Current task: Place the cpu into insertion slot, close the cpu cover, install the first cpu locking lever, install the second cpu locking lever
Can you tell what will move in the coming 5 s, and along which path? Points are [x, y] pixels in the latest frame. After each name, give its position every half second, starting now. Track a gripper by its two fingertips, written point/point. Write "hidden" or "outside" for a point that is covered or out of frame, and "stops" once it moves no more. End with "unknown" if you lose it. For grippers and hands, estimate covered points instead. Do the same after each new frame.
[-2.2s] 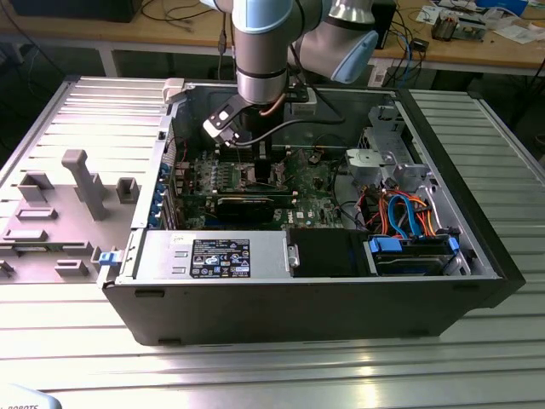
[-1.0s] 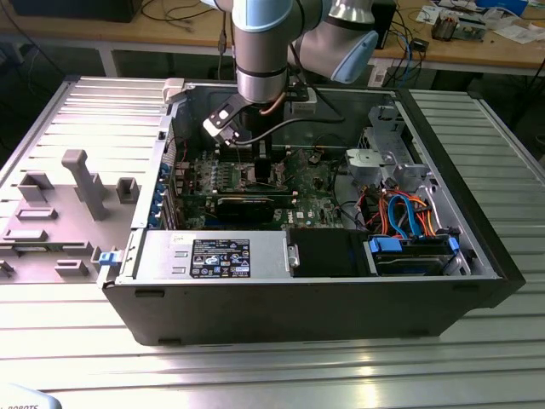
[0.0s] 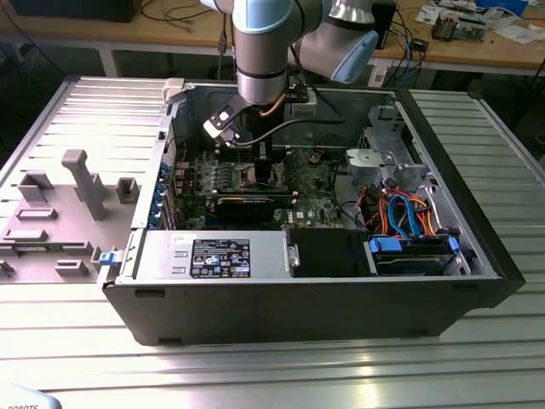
gripper: [262, 186]/[261, 168] [262, 185]/[261, 168] [262, 185]/[261, 167] [262, 185]/[261, 167] [262, 184]/[261, 166] [262, 181]/[261, 163] [262, 176]/[261, 161] [262, 172]/[261, 165] stops

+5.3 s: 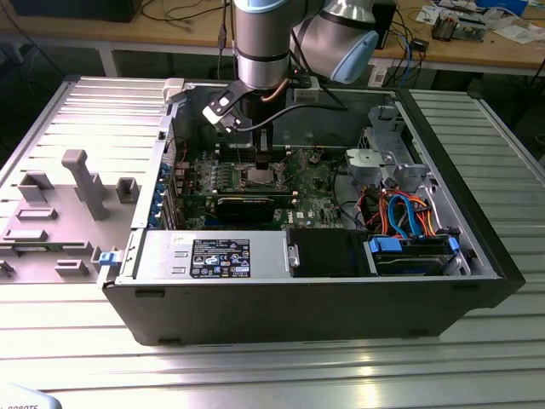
gripper: [262, 168]/[262, 168] [261, 168]/[261, 168] [261, 168]/[261, 167] [262, 165]/[262, 165] [262, 161]/[262, 161] [262, 158]/[262, 158] [262, 155]/[262, 155] [263, 151]/[263, 150] [263, 148]/[263, 148] [263, 146]/[263, 145] [263, 143]/[263, 143]

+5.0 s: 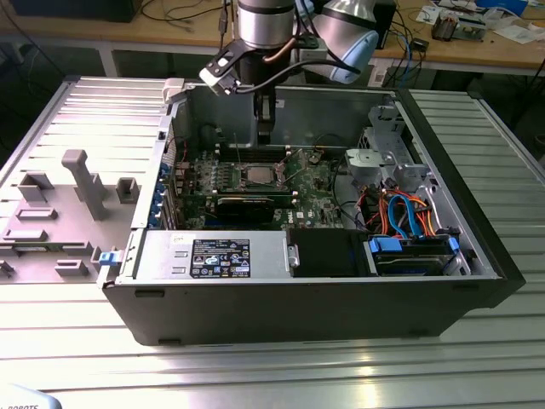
gripper: [263, 143]/[263, 143] [264, 139]/[264, 139] [265, 139]/[265, 139] [267, 139]/[267, 139] [269, 139]/[269, 139] [271, 139]/[271, 139] [273, 139]/[273, 139] [276, 139]/[276, 139] [278, 139]/[278, 139] [280, 139]/[280, 139] [284, 139]/[284, 139]

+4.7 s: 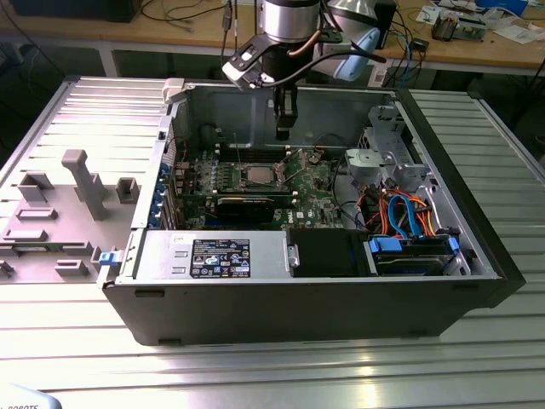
gripper: [282, 139]/[282, 139] [285, 139]/[285, 139] [288, 139]/[288, 139] [292, 139]/[292, 139] [296, 139]/[296, 139] [300, 140]/[300, 139] [300, 140]/[300, 139] [301, 140]/[301, 139] [301, 140]/[301, 140] stops

